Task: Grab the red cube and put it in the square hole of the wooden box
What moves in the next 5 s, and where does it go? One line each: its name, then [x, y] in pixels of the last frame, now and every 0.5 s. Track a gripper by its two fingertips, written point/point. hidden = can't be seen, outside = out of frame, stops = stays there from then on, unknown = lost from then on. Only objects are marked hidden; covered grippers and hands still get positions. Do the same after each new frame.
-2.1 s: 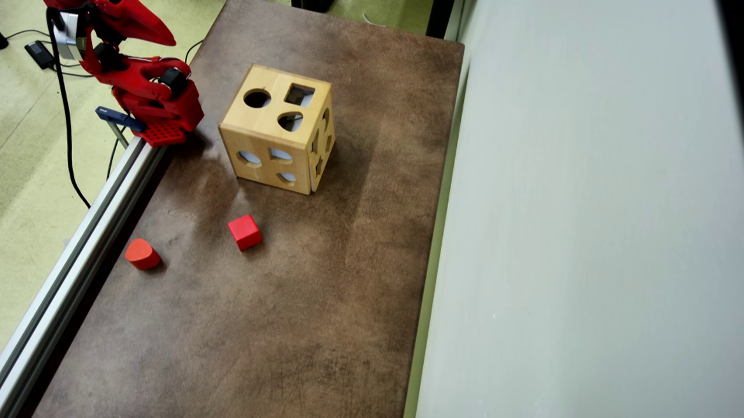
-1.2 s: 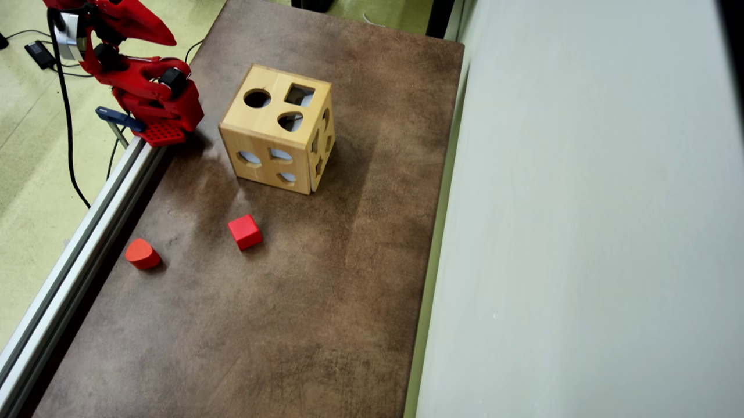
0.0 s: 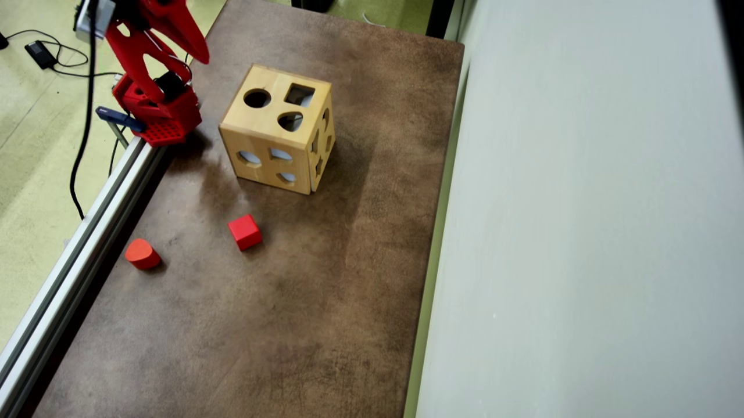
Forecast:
gripper: [215, 78]/[215, 78] [251, 163]/[251, 163] [249, 193]/[249, 193] [231, 221]/[231, 221] [242, 234]/[242, 233] [247, 227]/[245, 222] [235, 224]/[228, 199] [234, 224]/[226, 199] [240, 234]/[232, 210] stops

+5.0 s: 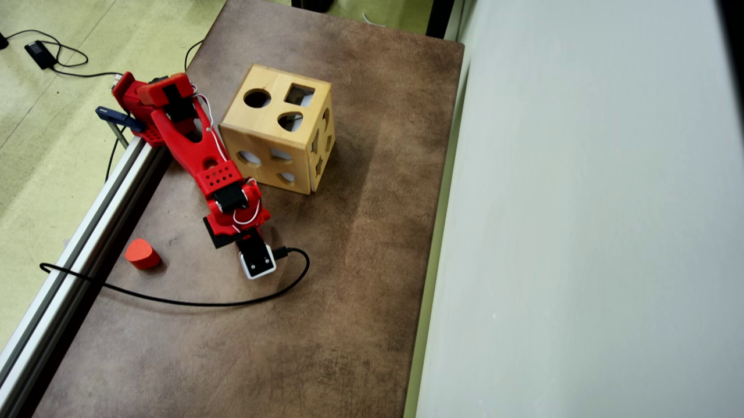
red cube: hidden hidden hidden hidden [259, 233] [252, 216] [250, 172] [261, 139] [275, 119] [290, 99] [296, 90]
gripper: [240, 234]/[233, 210] [244, 241]/[237, 217] [244, 242]/[237, 218] [252, 230]/[242, 207] [252, 230]/[246, 215] [248, 223]/[243, 207] [228, 176]/[234, 161] [286, 113]/[293, 100] [289, 89]/[298, 77] stops

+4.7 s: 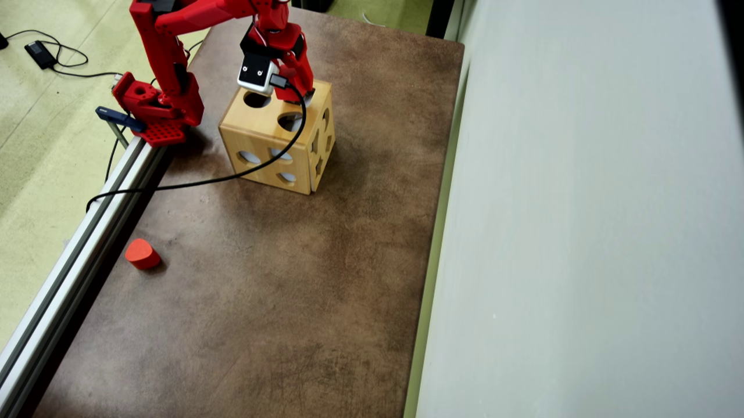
gripper: [286, 89]/[294, 77] [290, 87]/[297, 76] [291, 91]/[298, 79] [290, 92]/[298, 80] [287, 87]/[299, 70] [265, 36]/[275, 12] [175, 8]/outside [180, 43]/[195, 20] [179, 47]/[180, 46] stops

